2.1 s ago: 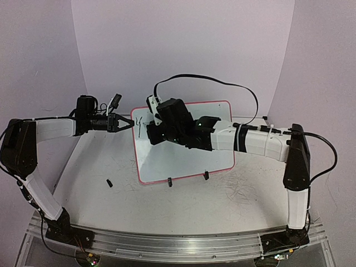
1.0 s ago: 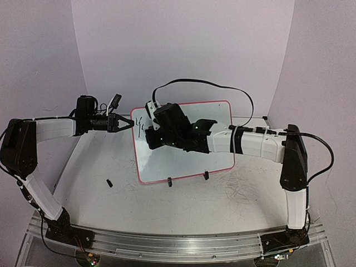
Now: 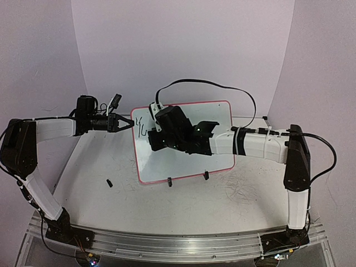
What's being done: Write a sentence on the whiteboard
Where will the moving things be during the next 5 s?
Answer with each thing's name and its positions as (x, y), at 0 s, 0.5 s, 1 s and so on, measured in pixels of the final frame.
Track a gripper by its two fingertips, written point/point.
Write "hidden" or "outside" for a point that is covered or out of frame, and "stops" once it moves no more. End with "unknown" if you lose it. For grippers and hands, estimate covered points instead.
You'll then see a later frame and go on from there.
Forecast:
whiteboard marker: (149, 131) (148, 125) (146, 126) (151, 126) (153, 124) (152, 128) (152, 131) (152, 135) (153, 133) (156, 124) (155, 125)
right gripper: (149, 133)/(151, 130) (149, 127)/(151, 123) (147, 129)/(149, 125) (153, 129)/(155, 125) (155, 126)/(157, 123) (154, 130)/(156, 127) (153, 134)/(156, 130) (153, 137)/(155, 134) (154, 135)/(156, 131) (156, 126)/(159, 123) (157, 127)/(159, 123)

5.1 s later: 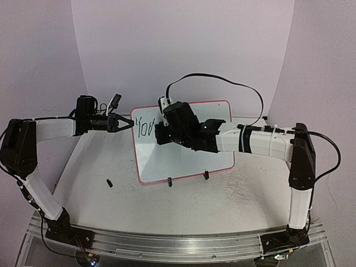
whiteboard marker: (155, 126) (157, 135) (161, 127) (164, 125) (171, 117) (168, 117) (158, 120) stops
right gripper: (156, 127)/(159, 124) (158, 137)/(160, 133) (164, 130)/(166, 126) (166, 128)/(169, 124) (173, 120)/(175, 117) (170, 121)/(172, 118) (160, 123)/(163, 120) stops

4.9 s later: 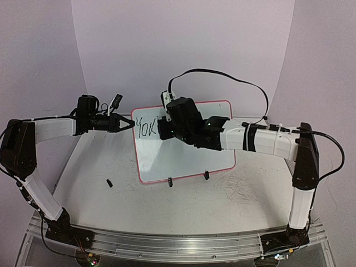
whiteboard marker: (159, 118) (159, 120) (158, 124) (164, 120) (164, 122) (161, 123) (162, 122) (161, 128) (161, 133) (162, 133) (163, 129)
right gripper: (159, 122)/(161, 118) (159, 123)/(161, 120) (158, 126)/(160, 123) (165, 122)/(168, 118) (165, 124)/(167, 121) (162, 126)/(164, 123) (162, 125)/(164, 121) (162, 130)/(164, 127) (162, 135)/(164, 132) (162, 135)/(164, 132) (163, 131)/(165, 128)

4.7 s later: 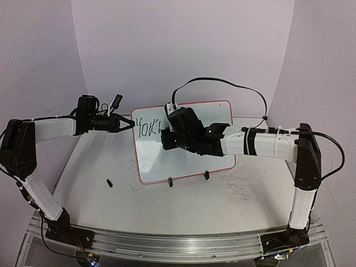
whiteboard marker: (162, 131) (163, 128) (165, 126) (167, 126) (168, 126) (169, 127) (170, 125) (170, 123) (168, 124) (168, 128) (170, 132)
right gripper: (162, 133)/(165, 130) (163, 130)/(166, 127) (165, 128)/(167, 125) (169, 128)/(171, 125) (170, 129)/(172, 125) (170, 129)/(173, 126) (171, 128)/(173, 124) (171, 126)/(173, 122) (170, 127)/(172, 123) (169, 130)/(171, 127) (171, 134)/(173, 131)

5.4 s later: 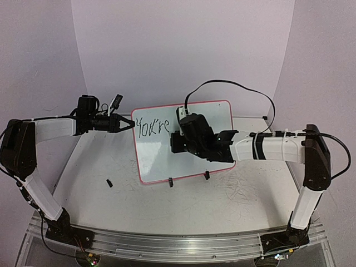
whiteboard marker: (172, 134) (187, 118) (186, 120) (177, 128) (179, 126) (183, 125) (182, 128) (182, 128) (182, 127) (183, 126) (185, 125)
right gripper: (172, 136)/(175, 132) (190, 121)/(192, 118) (189, 123)/(191, 120) (180, 131)/(182, 127) (181, 130)/(183, 126) (185, 128)/(187, 124) (184, 131)/(186, 128) (184, 131)/(186, 128) (184, 130)/(187, 127) (185, 128)/(187, 125) (186, 127)/(189, 124)

